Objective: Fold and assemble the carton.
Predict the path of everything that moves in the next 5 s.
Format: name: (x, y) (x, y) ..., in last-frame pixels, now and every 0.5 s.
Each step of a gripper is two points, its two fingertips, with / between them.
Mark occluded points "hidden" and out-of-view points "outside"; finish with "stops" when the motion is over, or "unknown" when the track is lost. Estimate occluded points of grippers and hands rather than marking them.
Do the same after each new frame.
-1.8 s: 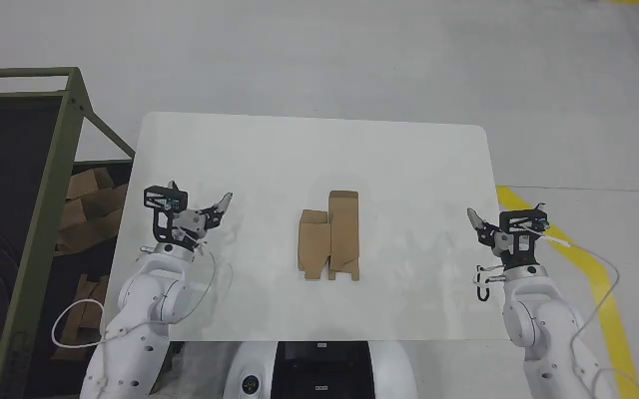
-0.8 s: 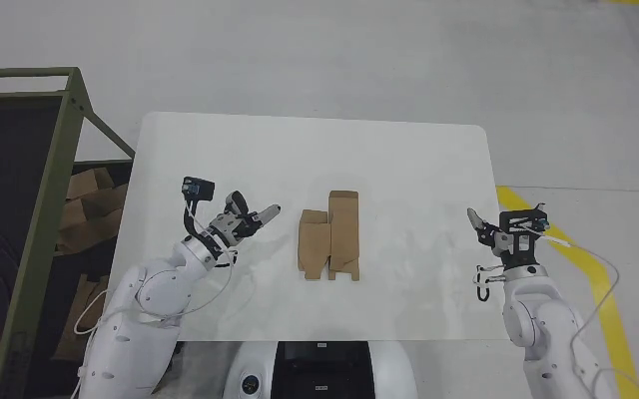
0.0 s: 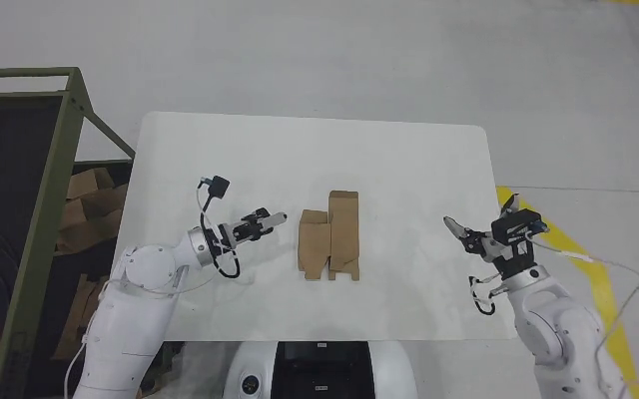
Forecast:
brown cardboard carton: (332, 236) (332, 236) (332, 236) (332, 237) (334, 238) (336, 239) (339, 229) (338, 222) (341, 210) (344, 200) (345, 203)
robot's left gripper: (270, 218)/(284, 217) (272, 230)/(290, 233) (284, 229)/(303, 228) (295, 232)/(318, 233) (297, 232)/(321, 232) (310, 231)/(319, 230) (318, 221)/(318, 221) (313, 214)/(313, 214) (315, 203)/(315, 203) stops
robot's right gripper: (441, 220)/(502, 195) (449, 213)/(510, 188) (449, 213)/(510, 188) (449, 213)/(510, 188) (449, 213)/(510, 188) (449, 213)/(510, 188) (449, 213)/(510, 188) (425, 219)/(482, 192) (410, 223)/(462, 197) (378, 238)/(416, 206) (368, 241)/(386, 223)

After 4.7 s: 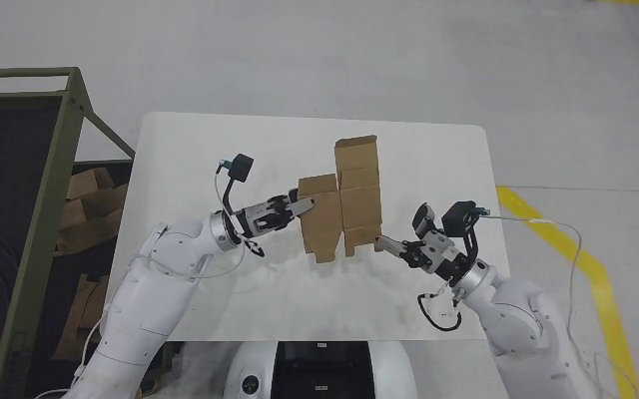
brown cardboard carton: (343, 201) (346, 205) (349, 207) (352, 206) (356, 200) (353, 206) (345, 213) (335, 223) (339, 220) (337, 220) (330, 218)
robot's left gripper: (314, 200)/(314, 200) (315, 202)/(316, 203) (319, 205)/(319, 205) (320, 202)/(320, 206) (308, 198)/(308, 212) (318, 212)/(312, 224) (313, 206)/(310, 220) (297, 185)/(291, 202) (297, 180)/(294, 198) stops
robot's right gripper: (374, 241)/(410, 209) (371, 239)/(380, 222) (362, 225)/(369, 215) (365, 217)/(365, 217) (370, 212)/(370, 212) (366, 220)/(366, 219) (360, 227)/(360, 227) (351, 235)/(351, 235) (355, 233)/(355, 233) (355, 233)/(355, 233) (341, 230)/(341, 230)

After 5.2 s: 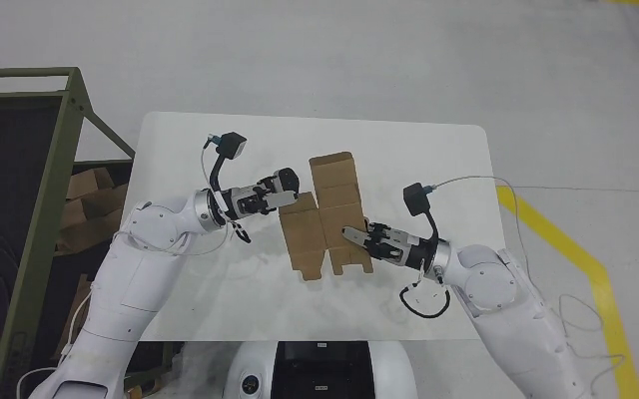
brown cardboard carton: (326, 217) (324, 217) (318, 225) (314, 230) (312, 233) (313, 231) (314, 229) (313, 227) (304, 209) (293, 183) (290, 165)
robot's left gripper: (297, 180)/(294, 198) (300, 182)/(295, 199) (303, 185)/(292, 197) (313, 190)/(303, 200) (318, 192)/(314, 196) (318, 190)/(314, 194) (318, 189)/(317, 190) (319, 190)/(319, 190) (305, 168)/(305, 168) (281, 148)/(281, 148) (265, 121)/(265, 121)
robot's right gripper: (341, 230)/(341, 229) (340, 229)/(340, 229) (335, 237)/(335, 236) (330, 244)/(331, 243) (328, 244)/(329, 243) (329, 240)/(329, 240) (330, 239)/(330, 239) (330, 241)/(330, 240) (347, 230)/(355, 211) (374, 220)/(378, 204) (364, 229)/(365, 210)

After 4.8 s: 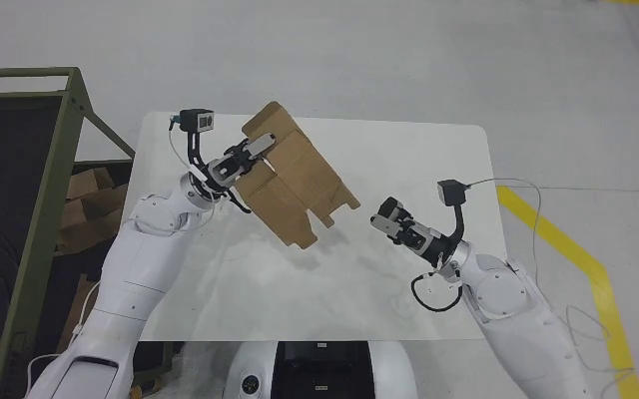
brown cardboard carton: (292, 177) (287, 149) (298, 152) (302, 154) (306, 155) (311, 154) (317, 153) (321, 153) (324, 153) (315, 155) (306, 158)
robot's left gripper: (275, 136)/(274, 136) (260, 110)/(260, 110) (270, 113)/(270, 113) (274, 115)/(274, 115) (277, 118)/(277, 118) (278, 122)/(278, 122) (281, 125)/(281, 125) (283, 129)/(283, 129) (284, 129)/(284, 129) (284, 124)/(283, 124) (277, 119)/(277, 119)
robot's right gripper: (372, 221)/(376, 204) (349, 238)/(347, 216) (325, 218)/(330, 209) (328, 211)/(329, 210) (336, 207)/(336, 206) (353, 200)/(353, 200) (370, 197)/(369, 196) (379, 193)/(379, 192) (383, 191)/(383, 191) (373, 198)/(373, 198) (372, 203)/(368, 196)

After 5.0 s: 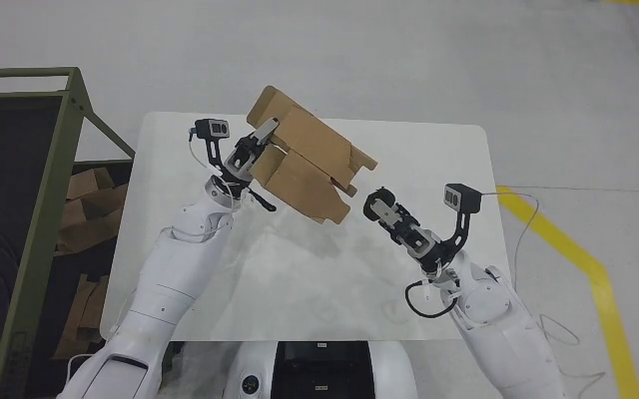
brown cardboard carton: (306, 158) (306, 158) (307, 157) (309, 156) (314, 154) (322, 151) (331, 151) (339, 160) (347, 172) (354, 184) (355, 186)
robot's left gripper: (277, 119)/(277, 119) (276, 117)/(276, 117) (279, 119)/(278, 119) (279, 120)/(278, 120) (282, 125)/(282, 125) (283, 128)/(282, 128) (289, 131)/(285, 130) (290, 136)/(274, 131) (267, 137)/(233, 136) (280, 158)/(244, 159) (280, 158)/(244, 159)
robot's right gripper: (372, 203)/(368, 196) (352, 216)/(348, 206) (337, 218)/(336, 211) (335, 213)/(334, 213) (357, 195)/(357, 194) (374, 188)/(374, 188) (378, 188)/(378, 188) (381, 189)/(381, 189) (381, 198)/(380, 198) (376, 209)/(376, 209) (376, 209)/(376, 209)

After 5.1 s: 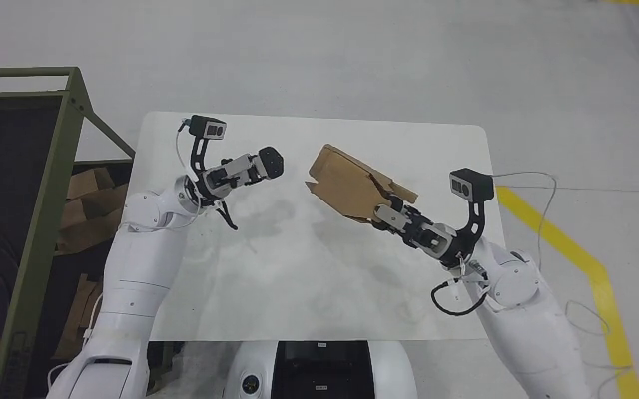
brown cardboard carton: (354, 186) (341, 202) (343, 207) (342, 210) (340, 210) (336, 212) (333, 216) (331, 218) stops
robot's left gripper: (282, 159)/(247, 161) (287, 167)/(246, 173) (283, 185)/(240, 190) (300, 197)/(262, 201) (308, 201)/(270, 205) (313, 208)/(272, 208) (320, 212)/(280, 209) (323, 220)/(289, 216) (328, 224)/(309, 222) (327, 222)/(314, 222) (326, 221)/(320, 221)
robot's right gripper: (374, 208)/(374, 208) (371, 221)/(371, 221) (388, 223)/(387, 223) (386, 226)/(385, 226) (381, 225)/(380, 225) (377, 226)/(377, 225) (370, 229)/(369, 229) (365, 234)/(365, 234) (359, 233)/(359, 233) stops

